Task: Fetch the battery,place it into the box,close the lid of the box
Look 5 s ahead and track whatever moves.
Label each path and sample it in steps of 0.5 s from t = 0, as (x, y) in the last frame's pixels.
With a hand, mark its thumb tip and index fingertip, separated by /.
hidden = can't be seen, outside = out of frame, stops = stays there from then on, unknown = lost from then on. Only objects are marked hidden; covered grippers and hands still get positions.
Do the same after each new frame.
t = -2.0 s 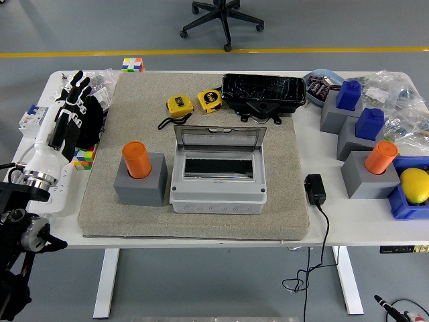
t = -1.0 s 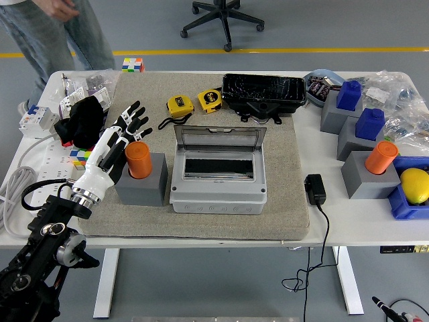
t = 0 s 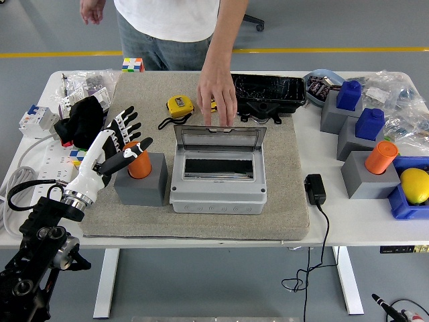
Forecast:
orange cylindrical battery: (138, 160) (138, 160) (138, 160) (138, 160) (138, 160) (137, 160) (137, 161) (138, 161) (138, 161) (137, 160) (132, 153)
left robot hand: (151, 140)/(133, 107) (161, 153)/(144, 117) (164, 155)/(147, 119) (166, 154)/(148, 119) (167, 156)/(153, 126) (168, 158)/(155, 130) (169, 159)/(156, 134) (170, 160)/(155, 142) (171, 160)/(153, 149) (171, 157)/(152, 148) (167, 150)/(147, 140)
human hand on the left: (101, 17)/(98, 23) (155, 17)/(149, 22) (166, 40)/(158, 45) (167, 41)/(164, 47) (165, 42)/(161, 47) (162, 43)/(159, 47) stops
human hand on the right: (200, 109)/(208, 125) (210, 115)/(214, 139) (214, 112)/(215, 140) stops

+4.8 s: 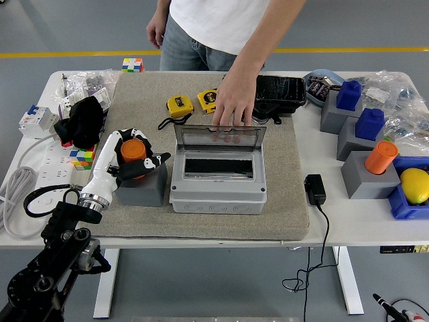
orange cylindrical battery: (136, 158) (127, 145) (127, 123) (175, 146) (203, 159) (222, 166) (231, 161) (228, 162) (224, 163) (222, 166) (221, 167)
left robot hand: (170, 155)/(150, 146) (163, 143)/(141, 131) (170, 135)/(148, 111) (217, 165)/(204, 133) (241, 180)/(233, 147) (256, 188)/(251, 154) (265, 182)/(259, 148) (262, 182)/(256, 149) (259, 182)/(252, 150) (259, 183)/(250, 155) (258, 183)/(248, 157)

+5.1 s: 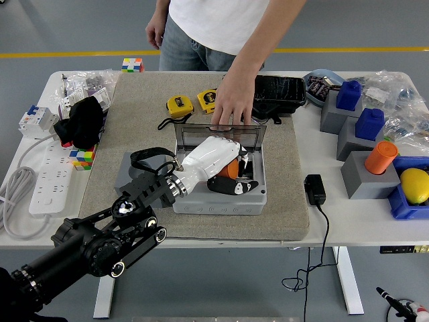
left robot hand: (257, 183)/(247, 157) (264, 190)/(249, 152) (266, 190)/(250, 152) (267, 191)/(251, 152) (269, 190)/(251, 152) (268, 189)/(252, 150) (267, 183)/(260, 145) (275, 165)/(263, 110) (272, 137)/(263, 71) (235, 129)/(221, 86) (221, 148)/(206, 121)

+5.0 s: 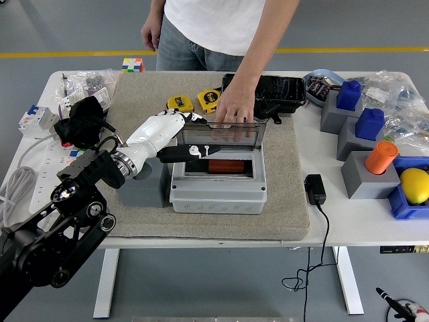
tinted transparent box lid: (220, 135) (219, 141) (219, 148) (219, 163) stops
left robot hand: (221, 148)/(206, 121) (219, 159)/(206, 129) (215, 176)/(204, 144) (210, 193)/(198, 159) (207, 180)/(196, 148) (183, 137)/(176, 110) (114, 79)/(129, 55) (51, 63)/(85, 47) (13, 66)/(56, 59) (65, 76)/(80, 76) (81, 90)/(93, 91)
human hand on the left: (156, 46)/(154, 51) (156, 46)/(154, 51) (155, 46)/(153, 51) (124, 27)/(120, 31) (63, 2)/(60, 5) outside outside outside outside outside outside
human hand on the right: (217, 113)/(215, 139) (217, 113)/(215, 139) (217, 113)/(214, 140) (205, 108)/(209, 128) (166, 85)/(186, 82) outside outside outside outside outside outside

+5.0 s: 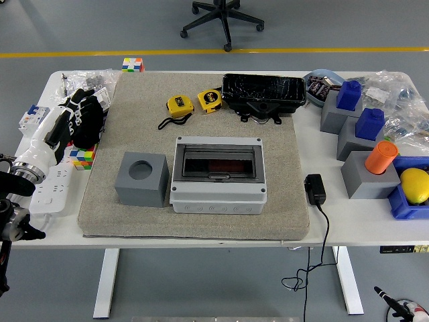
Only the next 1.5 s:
left robot hand: (81, 90)/(93, 91) (73, 87)/(90, 90) (71, 87)/(90, 91) (66, 85)/(87, 89)

